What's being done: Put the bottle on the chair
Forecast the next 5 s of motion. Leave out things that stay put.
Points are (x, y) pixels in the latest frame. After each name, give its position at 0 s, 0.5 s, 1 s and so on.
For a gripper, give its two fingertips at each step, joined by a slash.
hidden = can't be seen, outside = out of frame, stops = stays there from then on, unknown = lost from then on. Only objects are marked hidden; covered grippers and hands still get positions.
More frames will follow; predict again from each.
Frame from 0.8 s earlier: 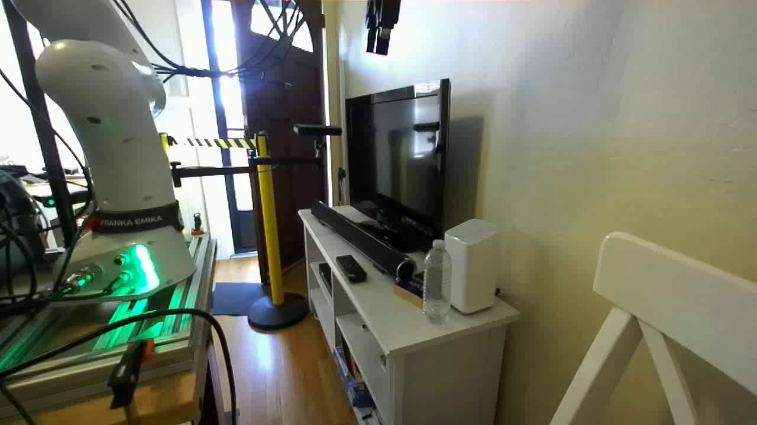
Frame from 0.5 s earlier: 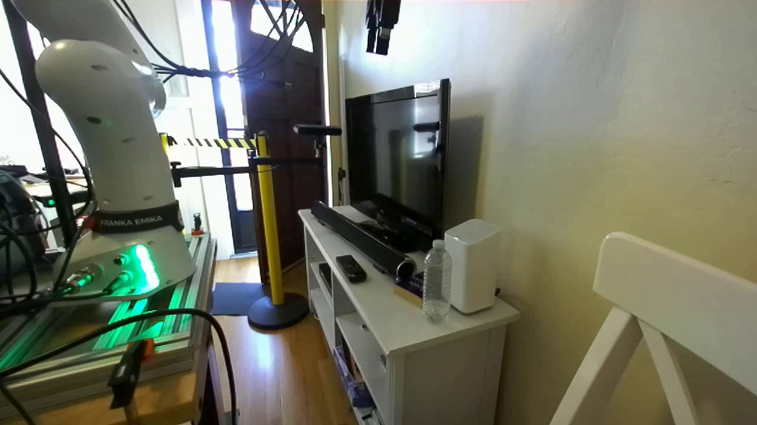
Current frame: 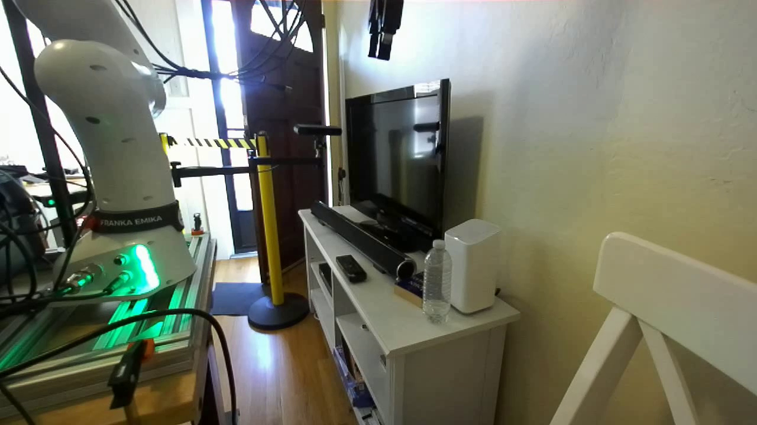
gripper: (384, 59)/(375, 59) (406, 127)/(396, 122) (434, 170)/(418, 168) (439, 181)/(422, 179) (443, 195)/(425, 190) (443, 218)/(427, 211) (442, 235)/(427, 226) (440, 245)/(427, 232) (440, 247)/(427, 233) (442, 251)/(430, 238) (445, 249)/(437, 242)

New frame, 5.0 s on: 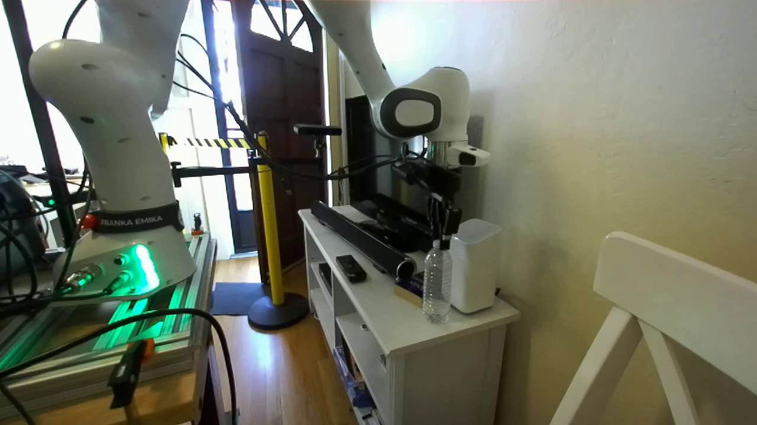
clear plastic water bottle: (436, 282) (418, 295) (399, 308) (365, 364) (355, 389) (399, 406) (453, 423) hidden hidden hidden hidden
gripper: (445, 249)/(437, 242) (443, 246)/(438, 242) (418, 261)/(416, 256) (379, 317)/(385, 310) (366, 347)/(377, 339) (393, 353)/(405, 345) (453, 394)/(468, 384) outside outside outside outside

